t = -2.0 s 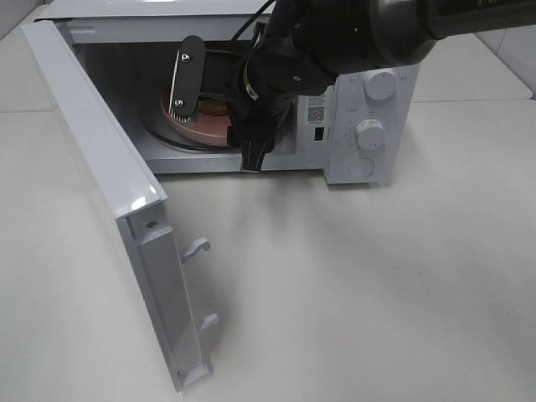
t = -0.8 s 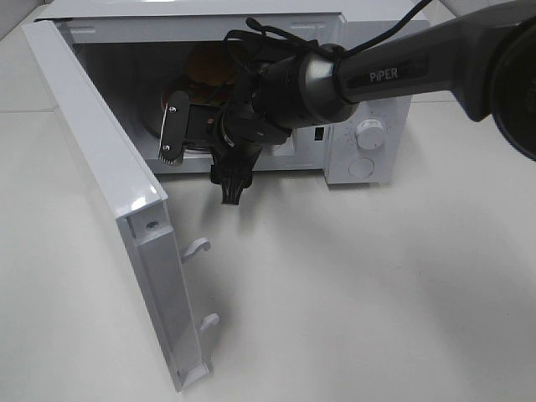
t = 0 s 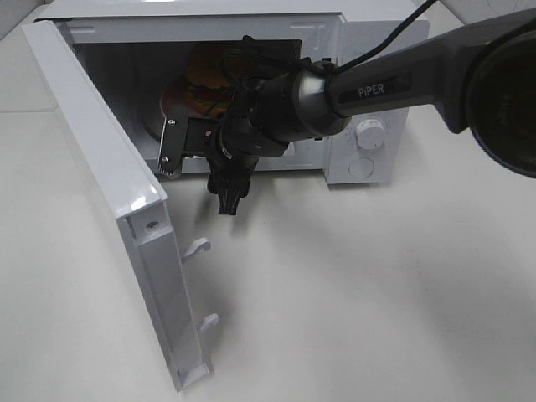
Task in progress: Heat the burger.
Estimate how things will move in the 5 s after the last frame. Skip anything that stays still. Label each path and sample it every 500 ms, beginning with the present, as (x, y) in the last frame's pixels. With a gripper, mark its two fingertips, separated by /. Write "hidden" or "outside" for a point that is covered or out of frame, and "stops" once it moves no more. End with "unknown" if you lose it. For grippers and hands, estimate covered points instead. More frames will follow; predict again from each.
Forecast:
pink plate: (228, 108) (228, 108) (227, 108) (226, 108) (222, 112) (224, 122) (255, 161) (295, 174) (365, 190) (435, 205) (493, 222)
burger: (220, 79) (220, 79) (220, 78) (220, 78) (209, 79) (205, 90) (232, 131) (271, 141) (349, 155) (427, 168) (492, 185)
right gripper: (219, 115)/(213, 157) (219, 125)/(217, 140) (223, 125)/(221, 138) (227, 125)/(226, 136) (236, 128)/(238, 138) (251, 142)/(255, 152) (288, 184)/(292, 195) (335, 200)/(339, 211) (399, 217)/(403, 228) (463, 234)/(466, 246) (499, 249)/(500, 261)

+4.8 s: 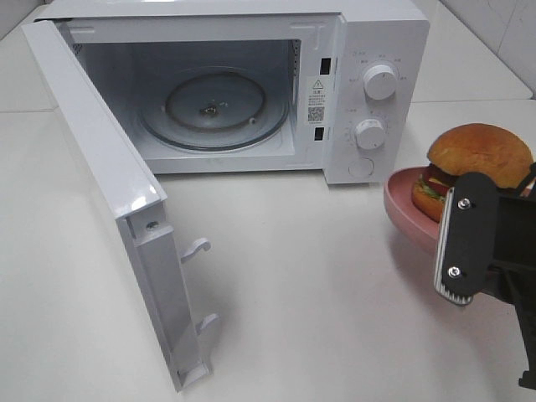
pink plate: (477, 214) (516, 232) (533, 241) (534, 245) (534, 250) stops
burger: (474, 177) (518, 198) (534, 209) (534, 214) stops
right gripper: (501, 245)/(504, 256) (497, 257)/(493, 267) (491, 258)/(484, 268) (484, 253)/(477, 263) (471, 257)/(440, 274) (481, 232)/(416, 252) outside outside outside outside outside

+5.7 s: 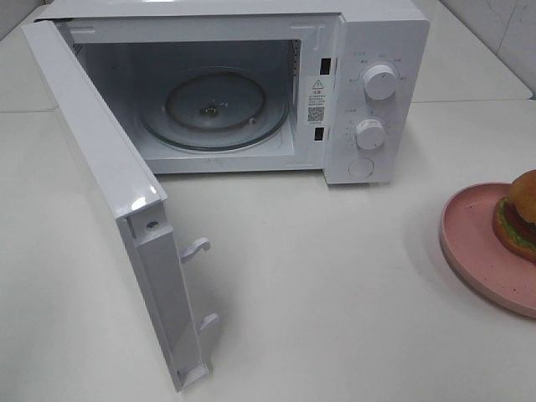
white microwave door: (119, 198) (119, 198) (119, 198) (119, 198) (158, 173) (188, 142) (192, 116) (192, 107) stops
left gripper: outside outside outside (67, 155)/(69, 165) (103, 149)/(104, 160) (157, 133)/(158, 143) (200, 106)/(201, 116) (235, 97)/(237, 106) (249, 102)/(253, 109) (260, 99)/(265, 106) (220, 128)/(227, 131)

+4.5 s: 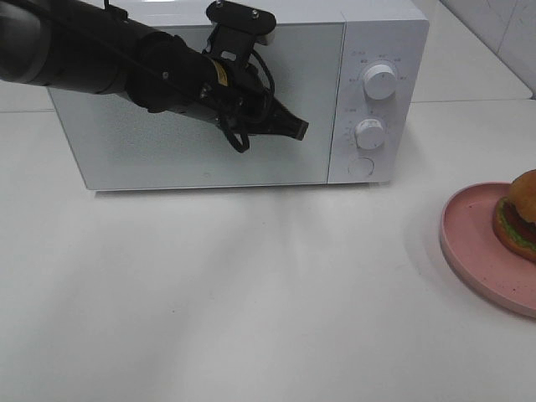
left gripper: (263, 97)/(268, 104) (223, 126)/(230, 130) (154, 161)/(161, 163) (60, 143)/(65, 144) (0, 96)/(0, 98) outside outside outside outside outside outside

